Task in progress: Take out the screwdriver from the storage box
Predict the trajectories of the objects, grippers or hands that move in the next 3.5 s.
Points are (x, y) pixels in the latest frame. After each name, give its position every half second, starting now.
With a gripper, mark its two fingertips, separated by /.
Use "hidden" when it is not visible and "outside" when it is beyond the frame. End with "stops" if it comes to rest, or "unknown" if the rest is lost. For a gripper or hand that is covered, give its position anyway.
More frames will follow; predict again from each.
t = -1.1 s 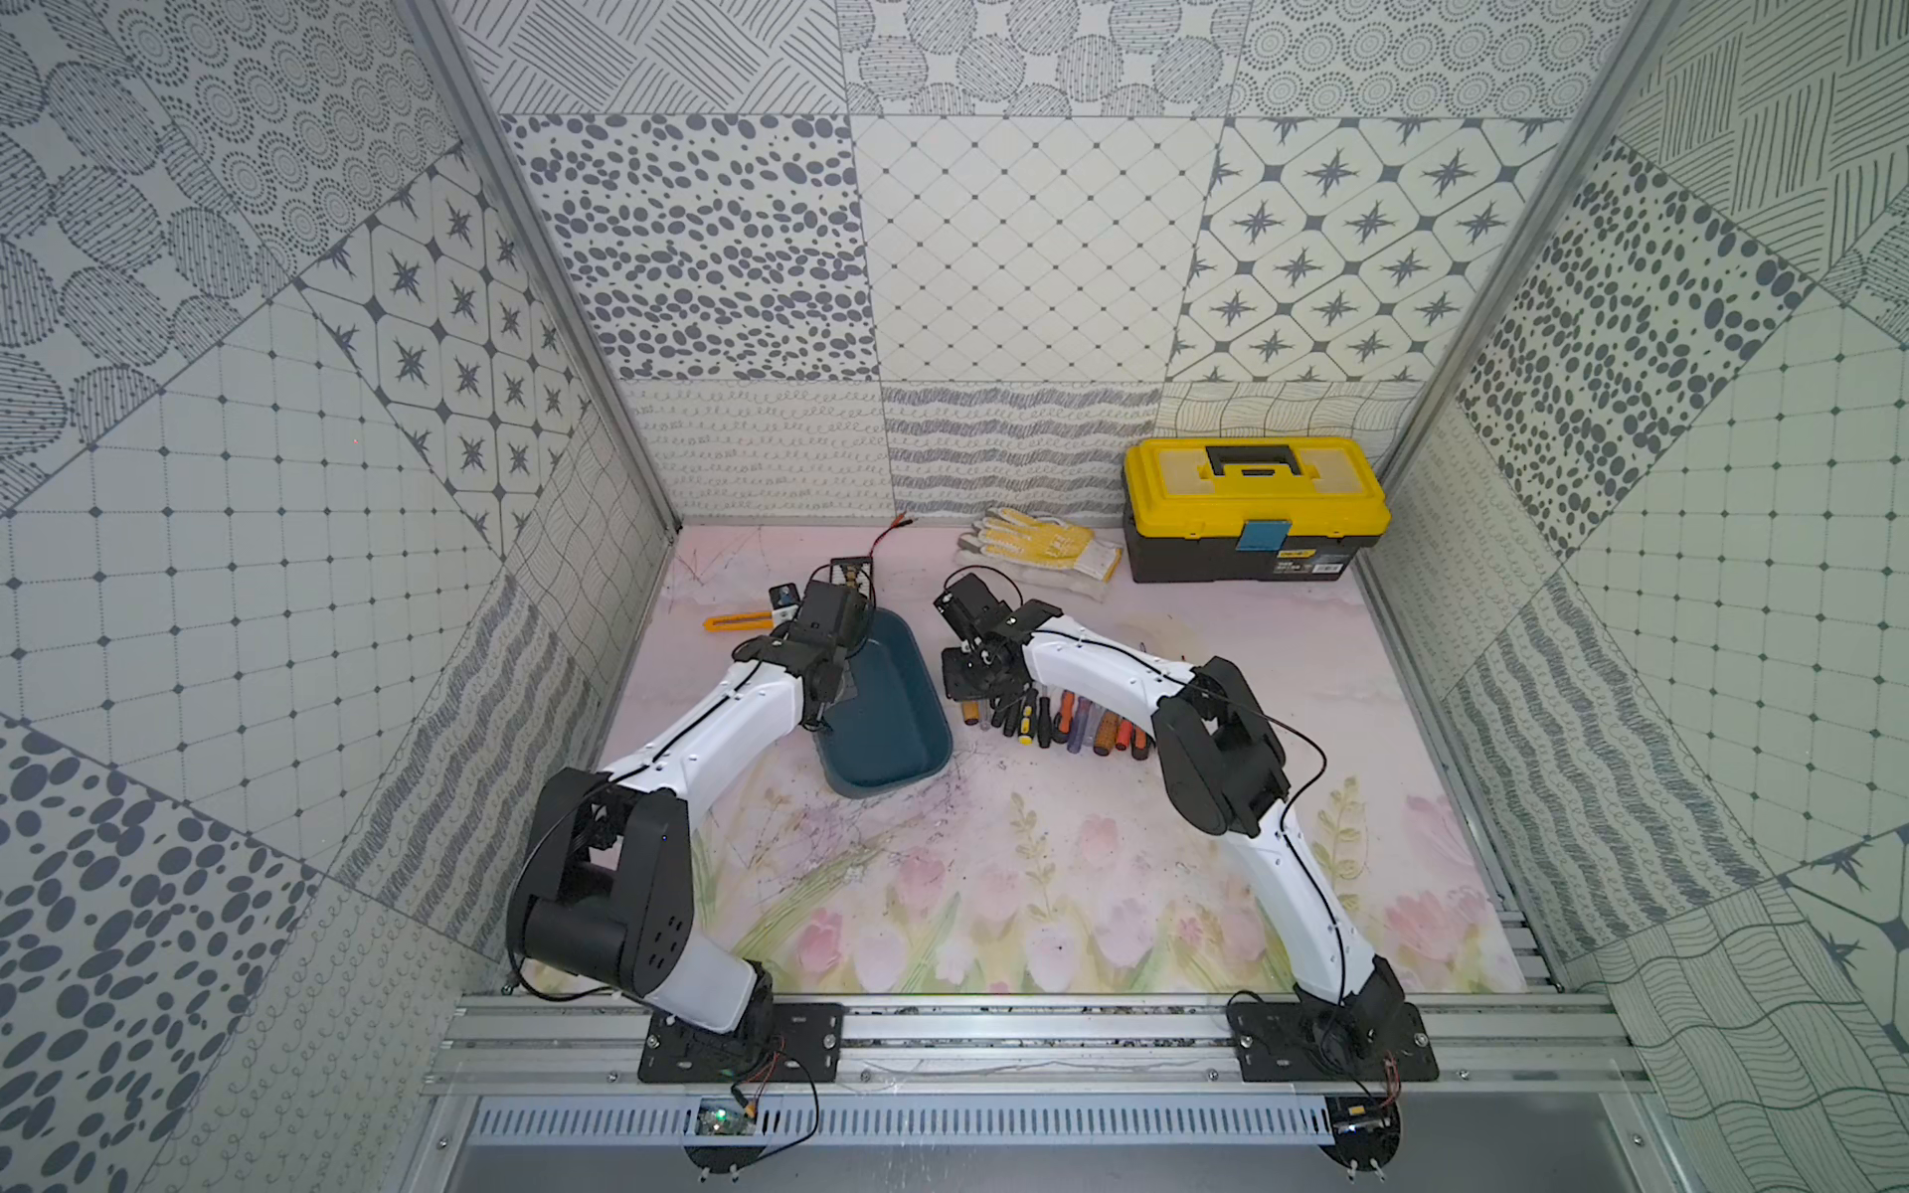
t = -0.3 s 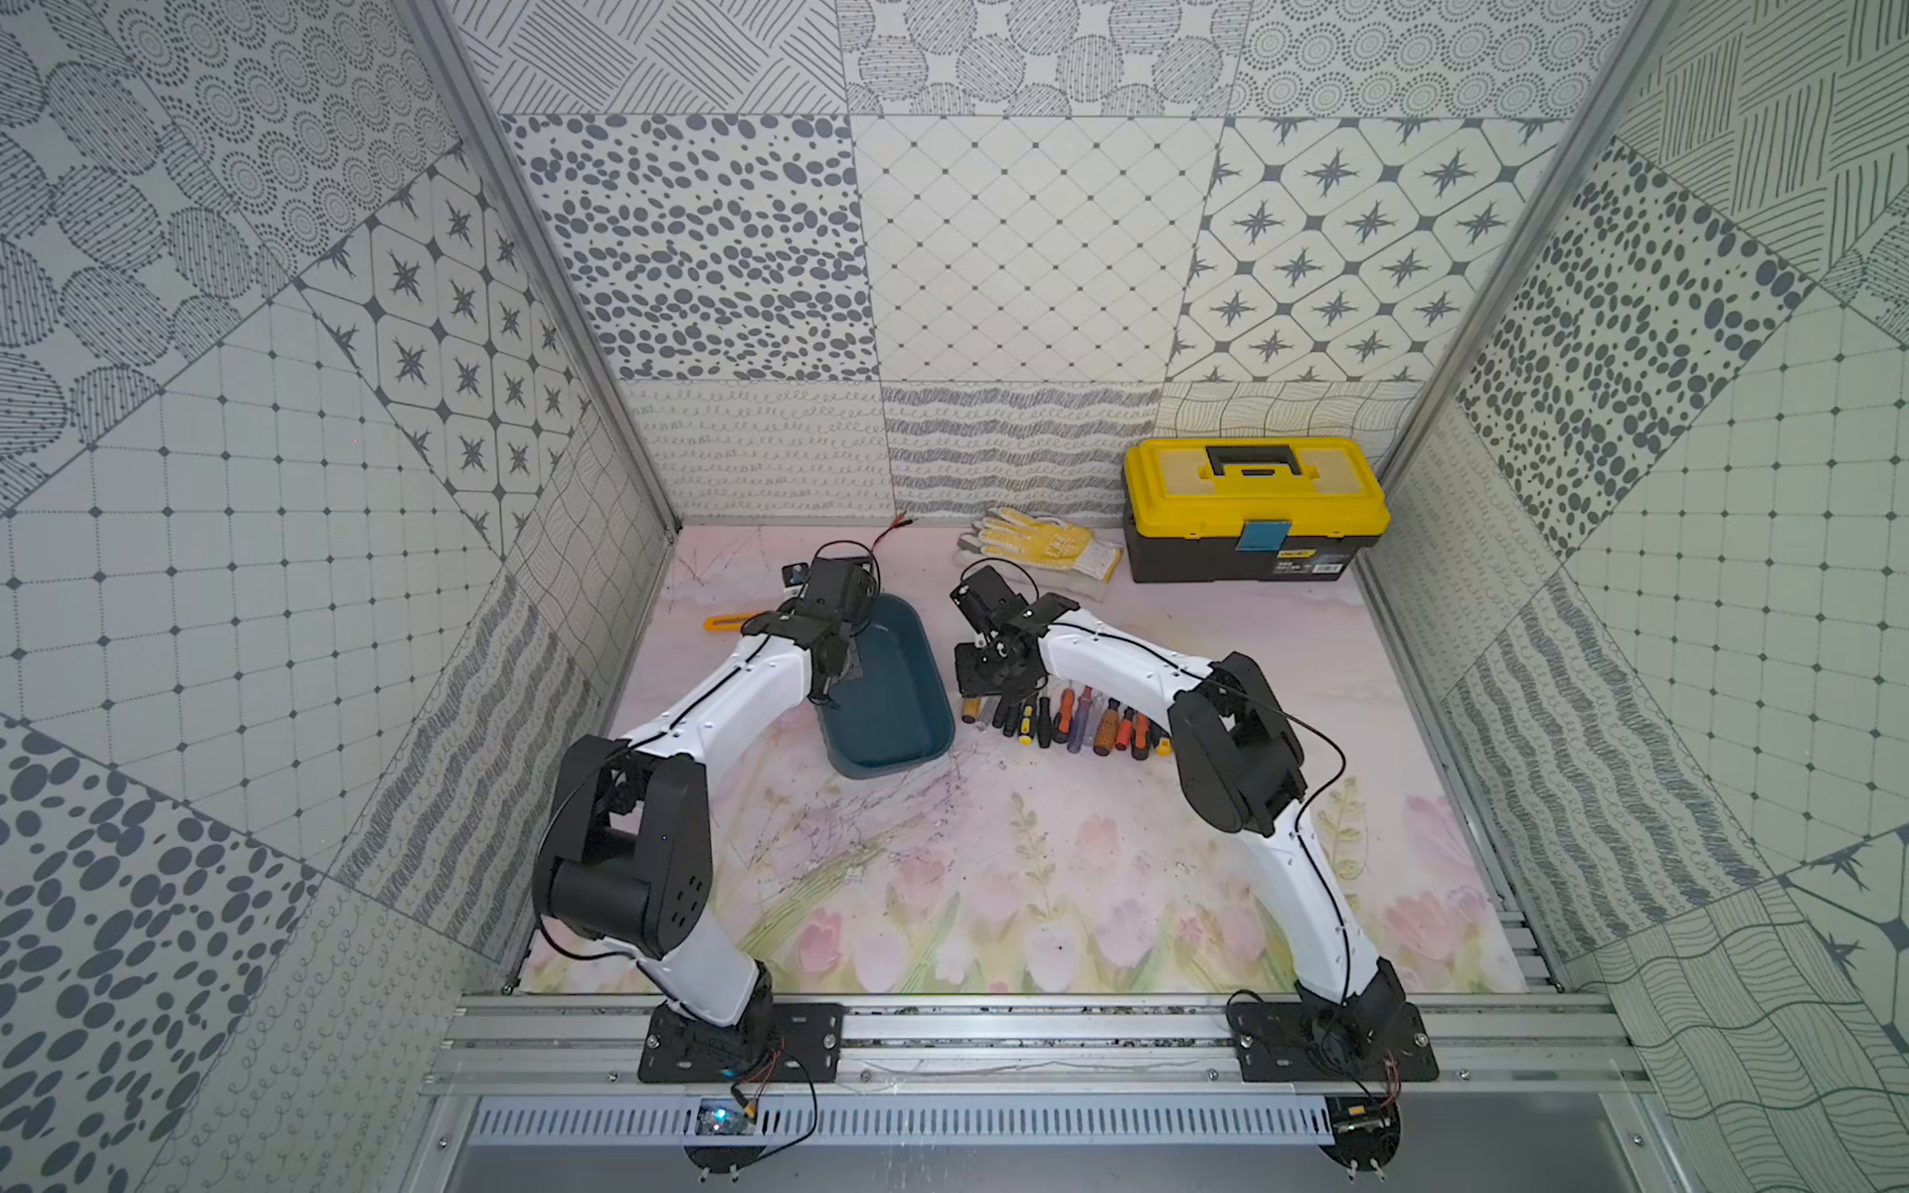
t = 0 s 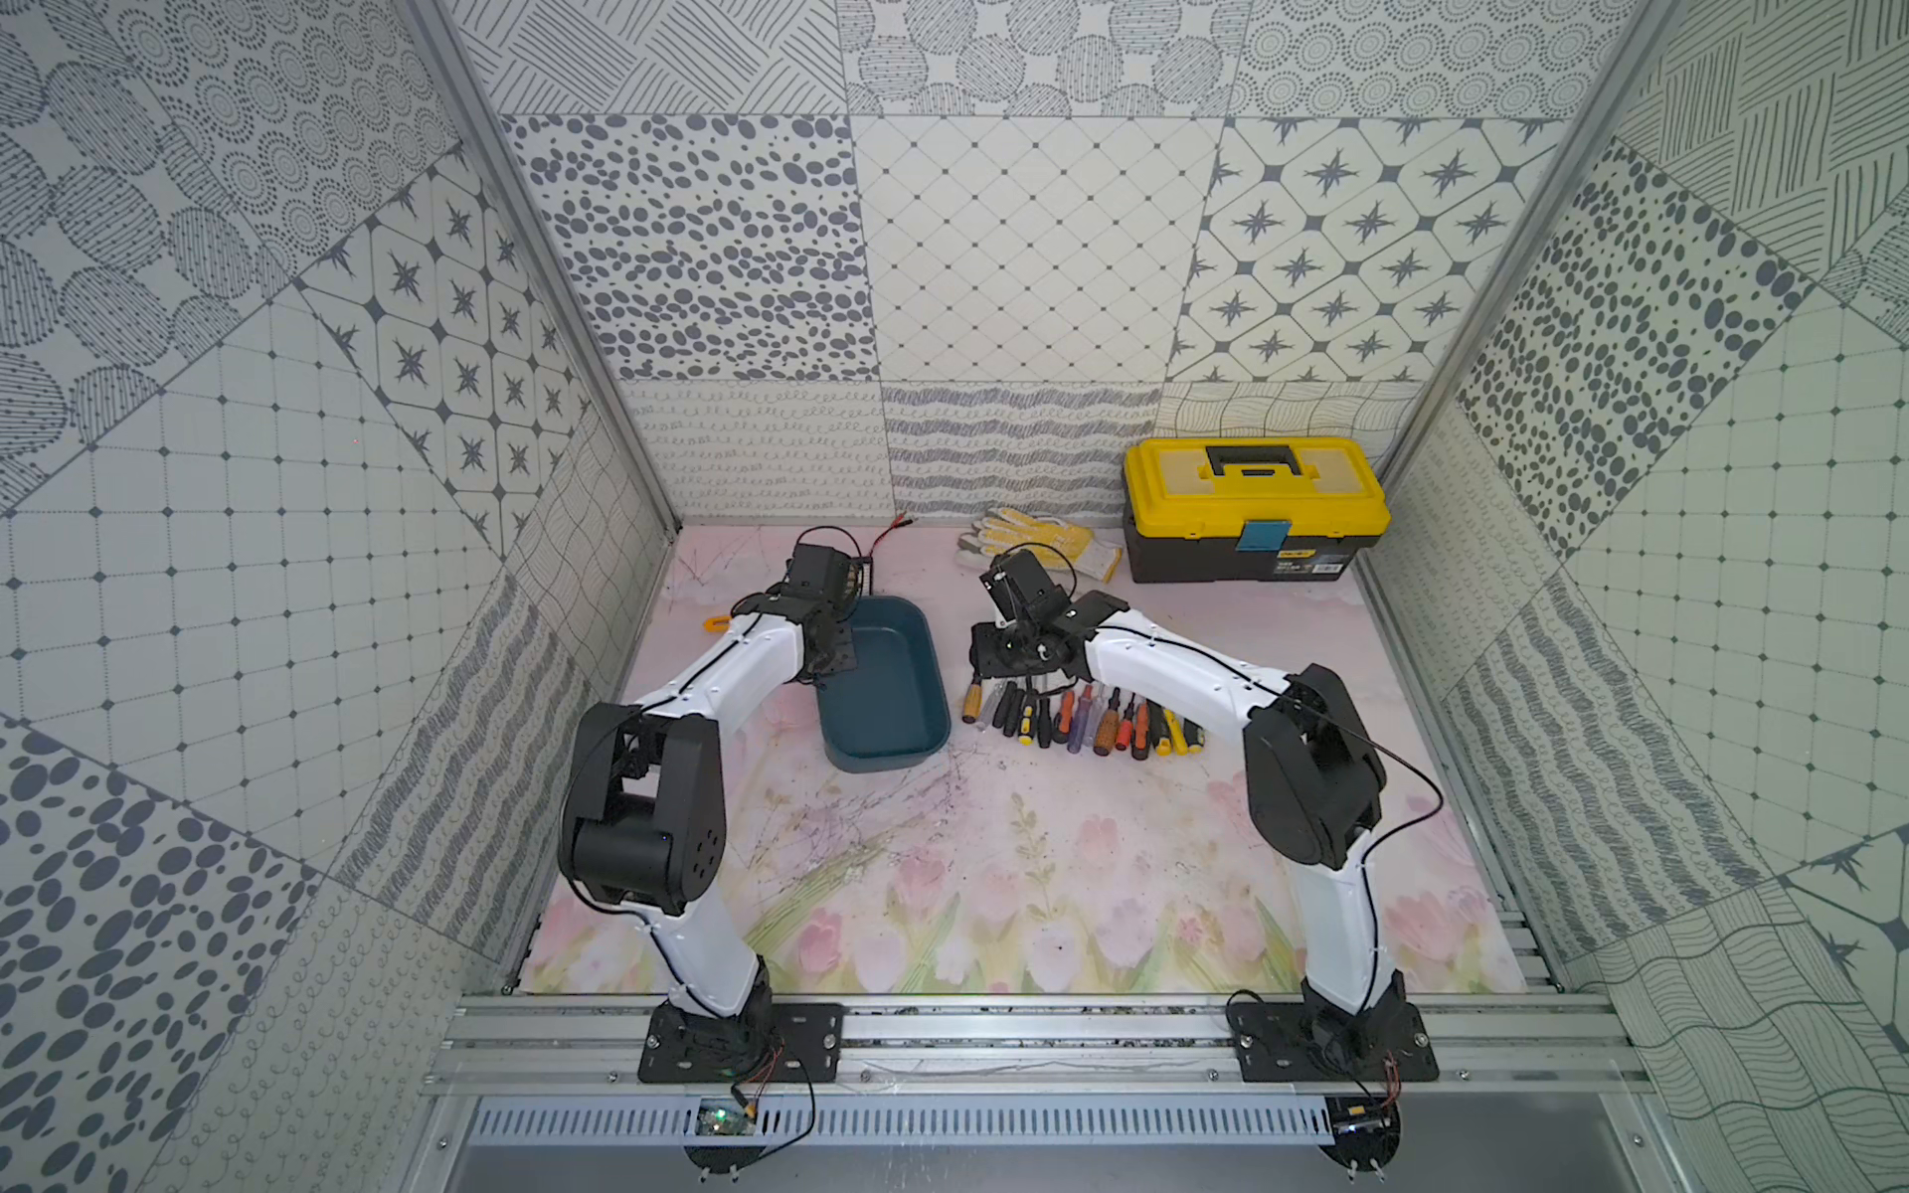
left gripper: (814, 677)/(835, 671) (829, 662)/(850, 656) (853, 641)/(868, 614) (808, 643)/(827, 616) (715, 735)/(760, 720) (726, 744)/(818, 726) (737, 746)/(836, 725) (752, 734)/(843, 713)
right gripper: (981, 674)/(978, 644) (1059, 653)/(1056, 620) (1092, 674)/(1089, 635) (1140, 672)/(1141, 631) (1204, 716)/(1210, 674) (1215, 731)/(1221, 686) stops

